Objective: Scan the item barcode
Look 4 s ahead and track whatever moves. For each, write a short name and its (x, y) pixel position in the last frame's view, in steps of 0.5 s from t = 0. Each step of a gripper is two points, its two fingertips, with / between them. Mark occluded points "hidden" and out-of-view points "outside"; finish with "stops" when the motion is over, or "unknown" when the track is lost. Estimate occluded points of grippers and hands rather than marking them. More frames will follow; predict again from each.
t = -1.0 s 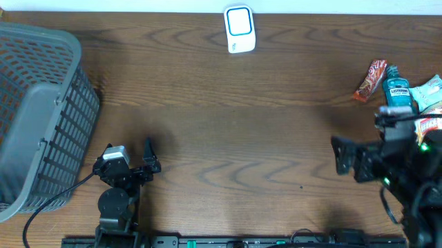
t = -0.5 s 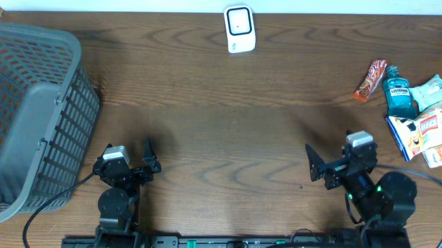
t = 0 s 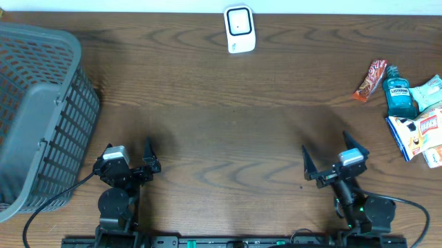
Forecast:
robot's right gripper: (303, 146)/(340, 132) (306, 147)/(343, 136) (315, 142)/(352, 138) stops

